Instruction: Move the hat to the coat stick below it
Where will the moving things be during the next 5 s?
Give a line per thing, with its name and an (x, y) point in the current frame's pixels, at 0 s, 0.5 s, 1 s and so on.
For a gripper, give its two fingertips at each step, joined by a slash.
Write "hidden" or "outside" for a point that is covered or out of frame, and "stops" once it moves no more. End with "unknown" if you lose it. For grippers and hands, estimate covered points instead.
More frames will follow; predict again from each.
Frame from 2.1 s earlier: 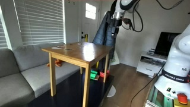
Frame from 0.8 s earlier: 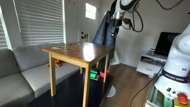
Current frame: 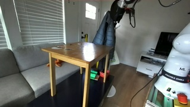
black hat: (118, 10) (118, 10) (118, 10) (118, 10) (118, 10) (118, 10) (118, 10) (118, 10) (118, 9) (118, 6) (119, 3)
gripper: (118, 23)/(114, 25) (122, 13)/(117, 15) (122, 12)/(117, 14) (125, 9)/(119, 11) (125, 7)/(119, 9) (124, 6)/(118, 8) (123, 6)/(119, 8) (121, 7)/(120, 7) (121, 7)/(120, 7) outside outside

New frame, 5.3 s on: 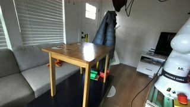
black hat: (119, 2) (123, 3) (127, 7) (132, 12) (131, 19) (128, 24) (125, 27) (122, 30) (121, 32) (119, 32) (119, 33)
gripper: outside outside outside (137, 5)/(136, 6) (135, 13)/(134, 13) (130, 20)/(129, 20) (127, 23)/(126, 23) (125, 26)/(124, 26) (123, 27)/(123, 27) (122, 28)/(121, 28) (121, 29)/(120, 30)

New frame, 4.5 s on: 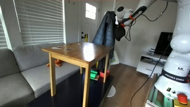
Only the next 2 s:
gripper: (122, 28)/(121, 28) (121, 29)/(120, 30) (122, 26)/(118, 28) (123, 21)/(118, 24) (123, 19)/(119, 21)

